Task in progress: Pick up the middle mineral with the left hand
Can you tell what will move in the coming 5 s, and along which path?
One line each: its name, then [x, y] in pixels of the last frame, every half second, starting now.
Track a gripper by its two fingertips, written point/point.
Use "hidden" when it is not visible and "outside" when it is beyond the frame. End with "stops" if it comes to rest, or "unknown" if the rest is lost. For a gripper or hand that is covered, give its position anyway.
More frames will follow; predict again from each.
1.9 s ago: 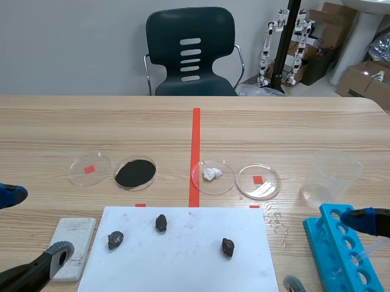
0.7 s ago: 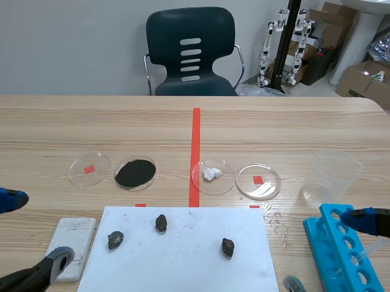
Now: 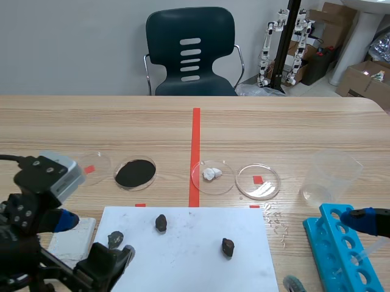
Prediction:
robot's left gripper: [84, 222]/[132, 248] [131, 197]/[186, 205] [137, 204]/[187, 206] [141, 213]/[189, 215] [139, 217]/[187, 220] [152, 219]/[174, 220] [158, 223]/[167, 224] [159, 223]/[167, 224] [143, 221]/[175, 223] [150, 218]/[183, 219] [163, 220]/[172, 220]

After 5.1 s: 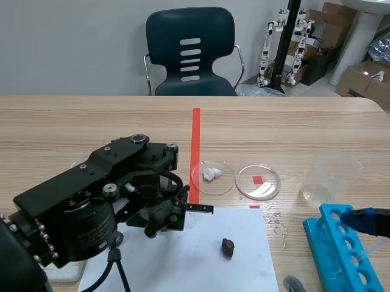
dark mineral rock: hidden hidden hidden [97, 187] [76, 204] [76, 204] [76, 203] stops
robot's left gripper: [164, 220]/[172, 220] [149, 198]/[156, 199] [116, 172]/[124, 175] [95, 183]/[104, 190] [78, 197]/[86, 206] [78, 198]/[87, 206] [78, 195]/[86, 203] stops

